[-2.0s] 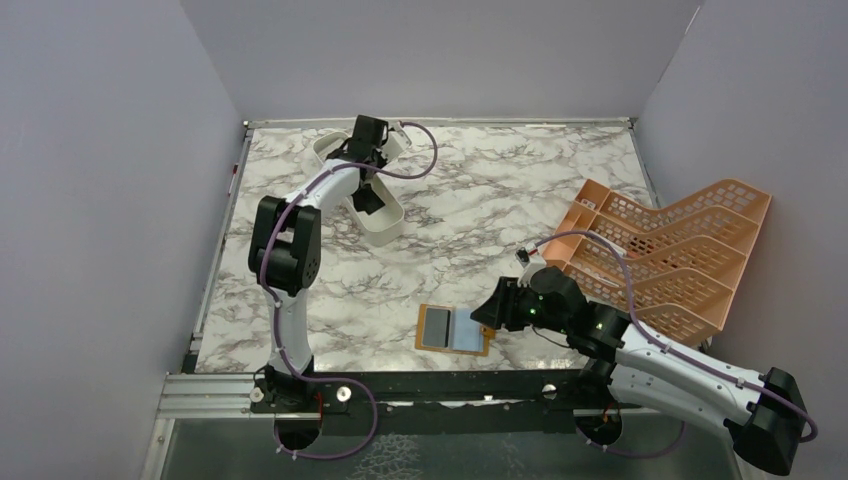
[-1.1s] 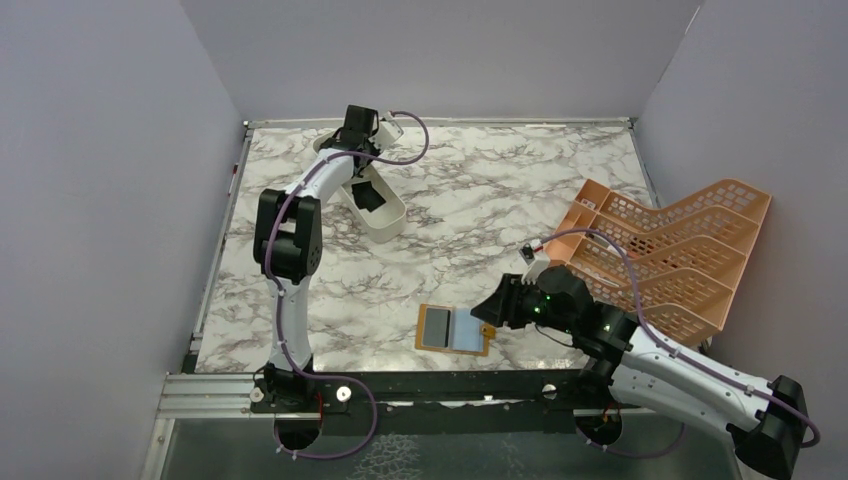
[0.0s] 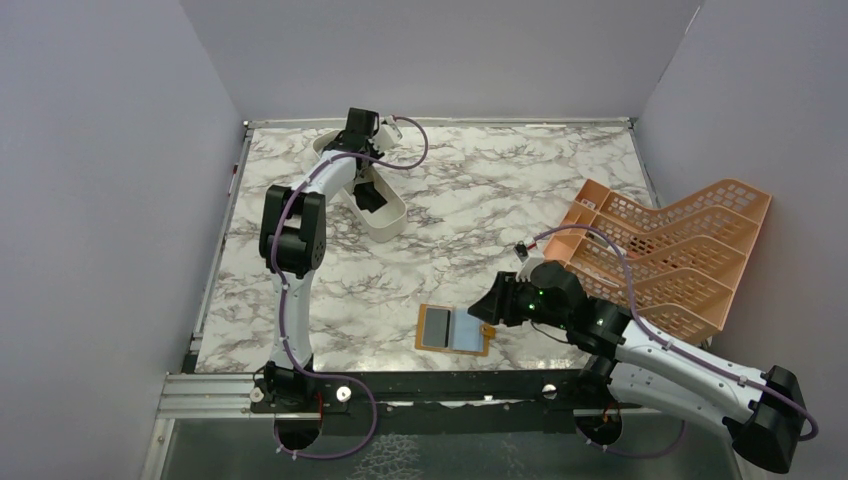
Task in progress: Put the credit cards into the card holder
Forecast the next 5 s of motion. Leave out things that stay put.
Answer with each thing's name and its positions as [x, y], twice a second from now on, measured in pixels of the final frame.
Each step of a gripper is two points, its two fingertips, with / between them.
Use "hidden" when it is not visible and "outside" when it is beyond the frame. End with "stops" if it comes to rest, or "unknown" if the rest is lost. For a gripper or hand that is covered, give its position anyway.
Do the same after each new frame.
black credit card: hidden hidden hidden hidden hidden hidden hidden [408, 216] [426, 269] [432, 297] [437, 309]
robot's left gripper: [338, 151]/[347, 163] [334, 154]/[345, 168] [334, 156]/[342, 167] [333, 152]/[339, 161] [338, 158]/[338, 158] [344, 154]/[344, 154] [355, 163]/[355, 163] [408, 219]/[408, 219] [421, 267]/[421, 267] [426, 296]/[426, 296] [431, 306]/[431, 306]
robot's right gripper: [470, 309]/[481, 308] [469, 309]/[481, 308] [469, 308]/[480, 308] [467, 308]/[479, 307] [466, 307]/[478, 306] [466, 306]/[477, 305] [467, 307]/[479, 306] [466, 316]/[477, 316] [467, 326]/[478, 327] stops

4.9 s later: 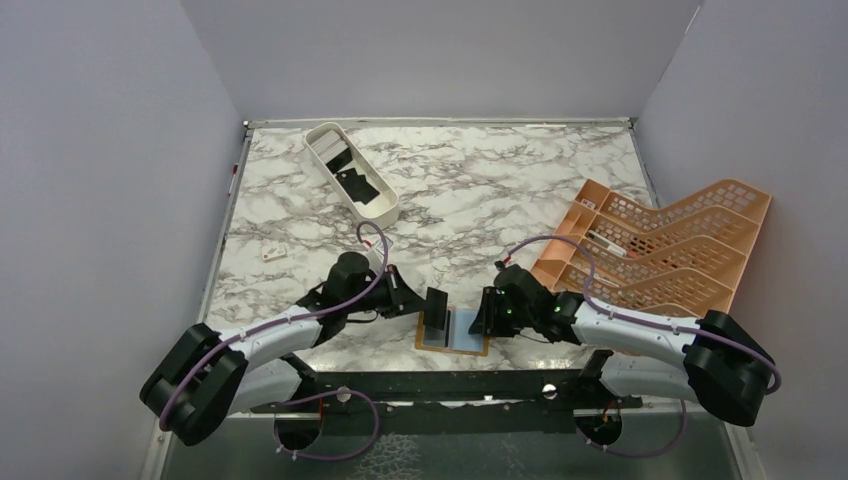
black credit card: [436, 308] [441, 318] [443, 324] stops
robot's left gripper: [430, 304]/[430, 304] [436, 314]/[436, 314] [438, 321]/[438, 321] [435, 324]/[435, 324] [438, 319]/[438, 319] stops

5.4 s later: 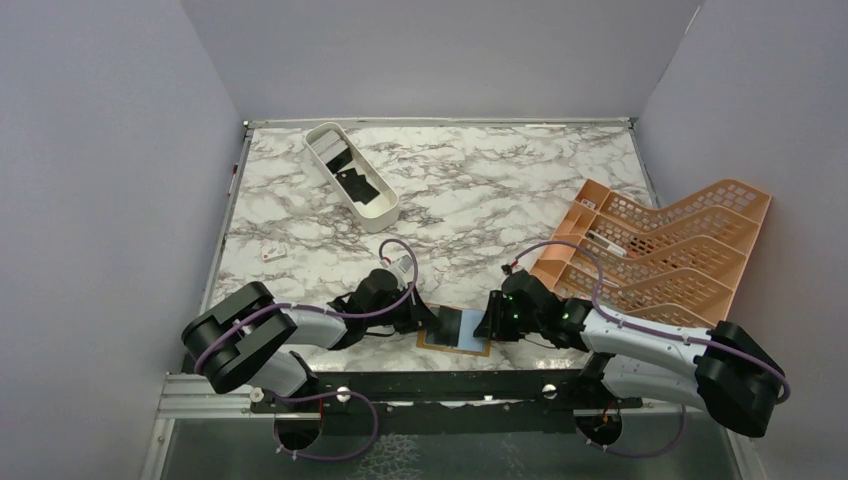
black credit card: [448, 326] [450, 325] [452, 326] [456, 327] [460, 328] [465, 329] [468, 332] stops
robot's left gripper: [442, 322]/[442, 322] [444, 321]/[444, 321] [447, 323]/[451, 322] [451, 322]/[457, 321] [460, 327]/[466, 327] [454, 323]/[462, 324] [465, 329]/[473, 330] [460, 314]/[470, 316] [425, 306]/[439, 308] [420, 309]/[434, 311] [431, 316]/[444, 317]
robot's right gripper: [476, 333]/[484, 333] [476, 333]/[484, 333] [481, 328]/[488, 330] [491, 325]/[501, 328] [490, 327]/[498, 329] [488, 327]/[498, 329] [489, 329]/[497, 331] [483, 324]/[492, 323] [481, 330]/[494, 327] [480, 342]/[492, 339] [479, 341]/[494, 336]

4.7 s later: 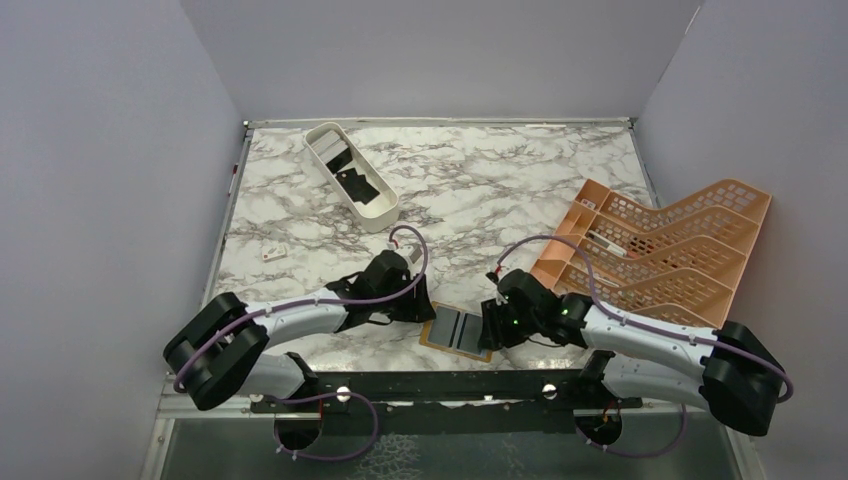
black credit card: [470, 334] [473, 335] [472, 335] [457, 335] [445, 336] [446, 338] [451, 337] [460, 336] [462, 332] [460, 327] [457, 323]
orange card holder: [458, 331] [461, 332] [461, 333] [446, 330] [435, 329] [437, 330] [441, 329] [451, 329] [456, 326] [451, 323] [446, 320]
robot's left gripper: [421, 313]/[435, 315] [434, 316]/[447, 318] [432, 314]/[444, 315] [419, 292]/[432, 293] [408, 294]/[421, 295] [408, 298]/[422, 300] [413, 308]/[426, 309] [426, 315]/[436, 313] [450, 313]/[458, 312] [465, 317]/[469, 317] [445, 285]/[455, 288]
robot's right gripper: [479, 345]/[491, 341] [479, 341]/[496, 336] [478, 344]/[496, 338] [470, 342]/[473, 341] [453, 351]/[463, 345] [457, 350]/[468, 343] [467, 341]/[467, 341] [473, 333]/[473, 333] [470, 327]/[470, 327] [476, 309]/[476, 309] [482, 316]/[482, 316]

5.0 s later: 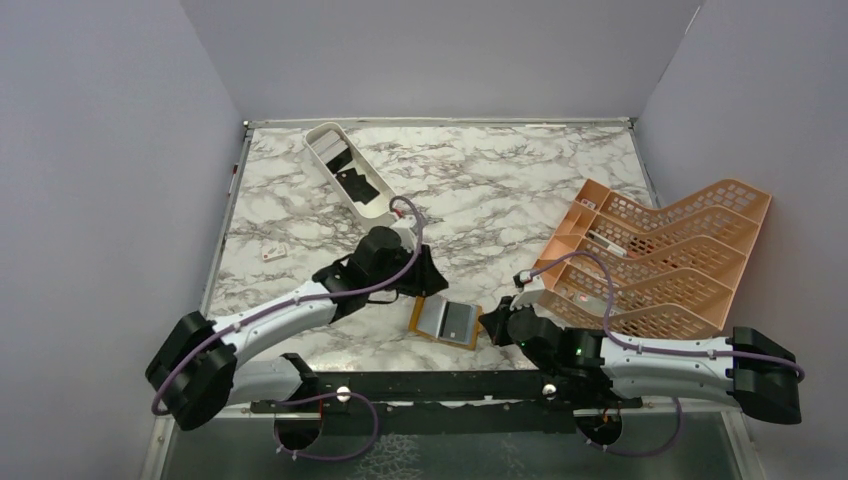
orange card holder: [445, 320] [448, 320] [458, 321] stops
robot's left gripper: [438, 281]/[447, 283] [403, 298]/[403, 298] [442, 312]/[443, 312] [460, 321]/[462, 322] [465, 319]/[467, 320] [461, 316]/[465, 317] [460, 308]/[464, 309] stops

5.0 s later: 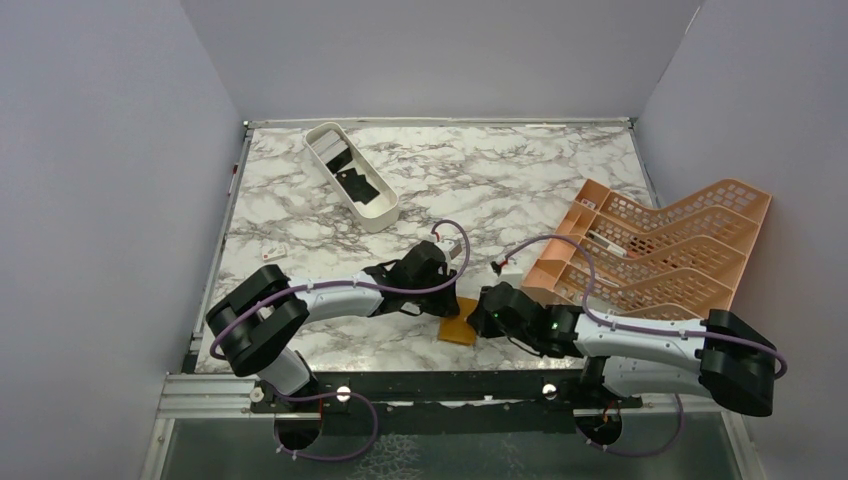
robot's left gripper: [454, 309]/[458, 310] [451, 304]/[457, 306] [446, 308]/[454, 311] [444, 309]/[451, 312] [444, 309]/[450, 311] [444, 309]/[450, 311] [442, 308]/[448, 310] [441, 308]/[447, 310] [433, 285]/[443, 288] [404, 240]/[438, 253] [388, 248]/[422, 261]
robot's right gripper: [469, 318]/[471, 318] [467, 319]/[469, 318] [472, 318]/[474, 317] [469, 321]/[471, 321] [470, 319]/[472, 319] [463, 318]/[464, 317] [460, 318]/[461, 318] [461, 318]/[462, 319] [463, 304]/[471, 304] [476, 278]/[508, 275] [501, 267]/[533, 267]

